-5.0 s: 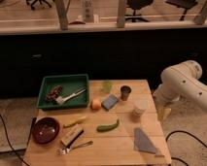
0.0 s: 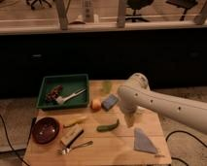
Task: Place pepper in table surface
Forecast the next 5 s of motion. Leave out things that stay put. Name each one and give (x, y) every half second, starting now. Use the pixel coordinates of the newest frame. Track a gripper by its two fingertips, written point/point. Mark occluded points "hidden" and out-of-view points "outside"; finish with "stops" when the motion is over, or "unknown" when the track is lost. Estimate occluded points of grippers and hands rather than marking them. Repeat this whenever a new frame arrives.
robot's right gripper: (129, 128)/(117, 108) (126, 129)/(115, 109) (125, 130)/(113, 111) (124, 132)/(113, 113) (124, 134)/(114, 114) (124, 135)/(114, 115) (125, 135)/(115, 115) (125, 136)/(115, 116) (125, 137)/(116, 116) stops

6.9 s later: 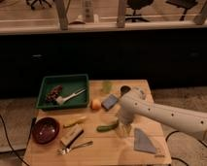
robot's right gripper: (125, 138)/(115, 118) (120, 138)/(110, 118) (116, 137)/(107, 121) (111, 131)/(109, 129) (111, 131)/(110, 129) (114, 129)/(112, 127) stops

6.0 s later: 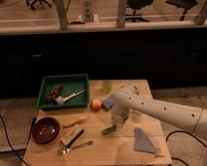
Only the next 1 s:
green pepper: (112, 128) (111, 129) (108, 132)
robot's right gripper: (114, 129)/(113, 127) (114, 129)/(113, 128) (111, 132)/(110, 131)

